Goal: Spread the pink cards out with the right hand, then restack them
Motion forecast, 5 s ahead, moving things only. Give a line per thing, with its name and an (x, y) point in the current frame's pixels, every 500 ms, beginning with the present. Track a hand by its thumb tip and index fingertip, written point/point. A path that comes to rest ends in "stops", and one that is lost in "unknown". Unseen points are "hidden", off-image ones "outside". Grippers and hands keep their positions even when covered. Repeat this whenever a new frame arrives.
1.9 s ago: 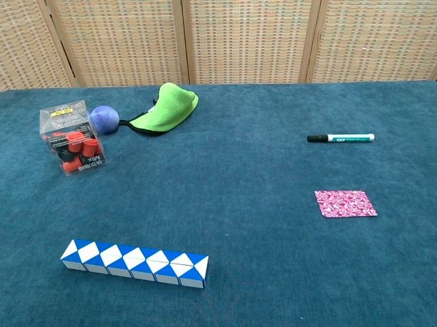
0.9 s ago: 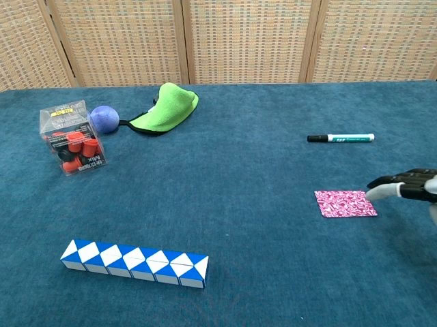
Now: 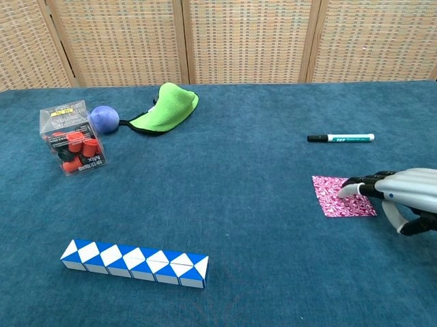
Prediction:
pink patterned card: (339, 189) (350, 172) stops
pink patterned card: (343, 196) (343, 195) (343, 195) (347, 209) (358, 253) stops
five-fingered robot hand: (384, 203)/(339, 196) (389, 183)/(350, 178) (380, 189)/(336, 183) (387, 217)/(338, 211) (411, 253)/(345, 247) (384, 222)/(344, 196) (365, 217)/(337, 183) (357, 214)/(332, 179) (355, 218)/(331, 183) (354, 221)/(331, 188) (353, 220)/(333, 189)

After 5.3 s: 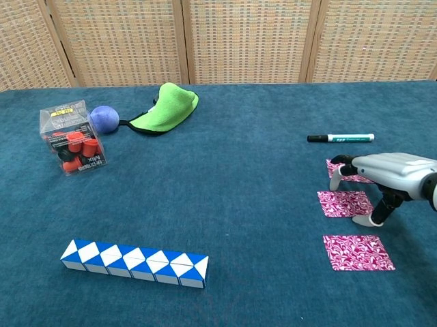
pink patterned card: (346, 204) (345, 203) (345, 202) (345, 200) (348, 207) (354, 220) (359, 243) (358, 247) (360, 254) stops
five-fingered robot hand: (353, 219)/(333, 189) (352, 218)/(333, 189) (351, 216)/(332, 188) (351, 214)/(332, 186) (356, 222)/(334, 192) (363, 237)/(337, 204) (368, 261)/(340, 225) (367, 265)/(339, 228) (369, 272)/(341, 235) (369, 276)/(341, 236) (367, 265)/(338, 222)

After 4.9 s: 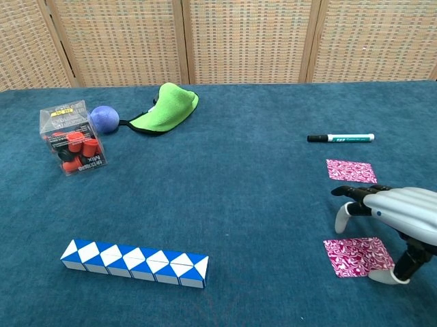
five-fingered robot hand: (369, 275)/(339, 232) (358, 226)/(333, 184) (355, 182)/(342, 150) (353, 178)/(345, 150) (352, 182)/(345, 155) (351, 185)/(345, 159) (351, 186)/(345, 160) (352, 186)/(346, 160) (354, 183)/(349, 160) (356, 181)/(350, 158) (358, 185)/(350, 159)

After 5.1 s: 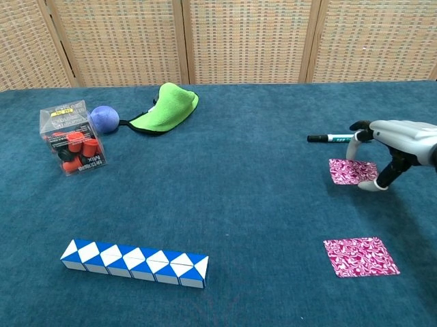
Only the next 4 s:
pink patterned card: (354, 172) (367, 208) (367, 240) (362, 250) (364, 254) (364, 257) (364, 255) (365, 259) (365, 259)
five-fingered robot hand: (358, 185)/(350, 159) (374, 224)/(358, 191) (375, 258)/(353, 221) (371, 270)/(349, 232) (374, 274)/(352, 236) (375, 275)/(356, 238) (374, 272)/(355, 233) (375, 274)/(352, 230) (386, 240)/(356, 184)

